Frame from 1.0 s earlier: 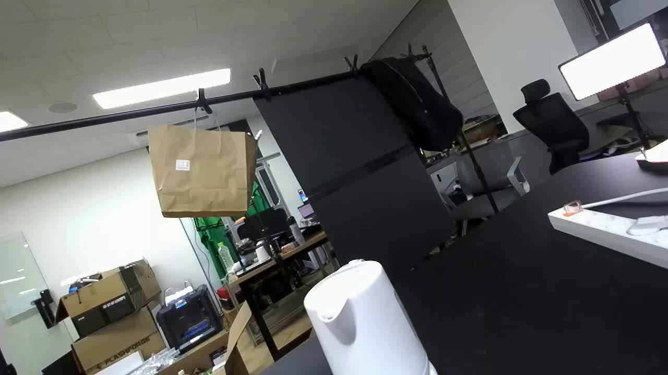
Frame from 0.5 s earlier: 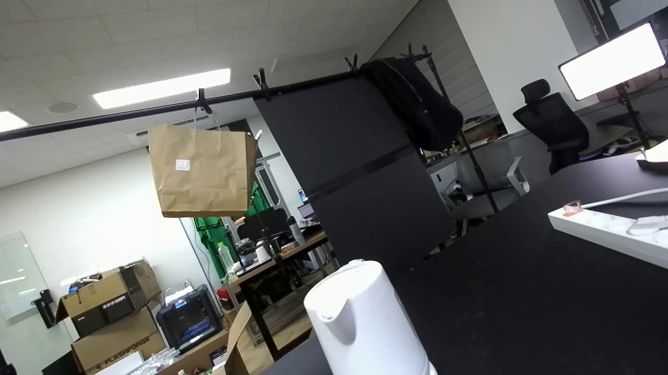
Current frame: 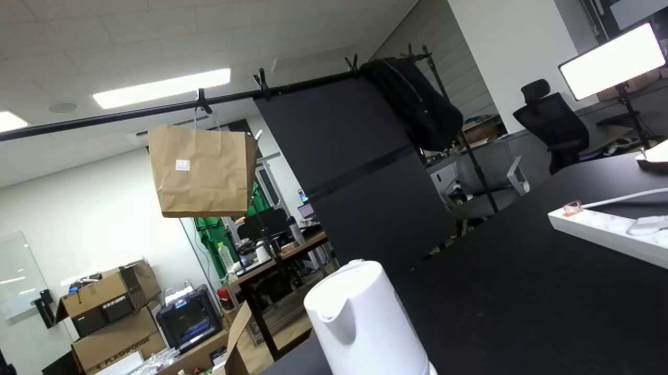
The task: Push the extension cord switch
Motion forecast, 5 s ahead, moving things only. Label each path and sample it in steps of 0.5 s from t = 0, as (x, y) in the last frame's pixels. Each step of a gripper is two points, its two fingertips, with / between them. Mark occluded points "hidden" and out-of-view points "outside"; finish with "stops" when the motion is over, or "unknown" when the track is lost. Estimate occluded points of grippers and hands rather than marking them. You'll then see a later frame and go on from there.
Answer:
gripper: outside (661, 6)/(631, 16) (574, 66)/(549, 78) (564, 76)/(539, 89) (562, 78)/(537, 90) (548, 124)/(530, 133) (540, 165)/(536, 168) (543, 182)/(543, 182) (556, 191)/(556, 191) (563, 198)/(563, 198) (565, 200)/(565, 200)

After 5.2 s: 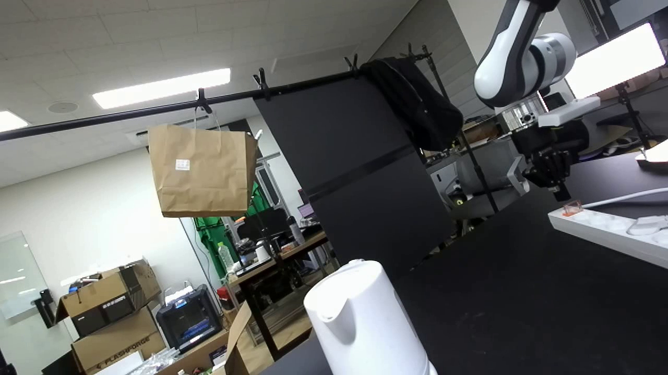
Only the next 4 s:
gripper: (565, 200)/(565, 200) (566, 209)/(566, 209) (565, 212)/(565, 213) (565, 213)/(565, 213) (565, 213)/(565, 214) (566, 214)/(566, 214) (566, 214)/(566, 214) (546, 205)/(546, 206) (536, 185)/(534, 194)

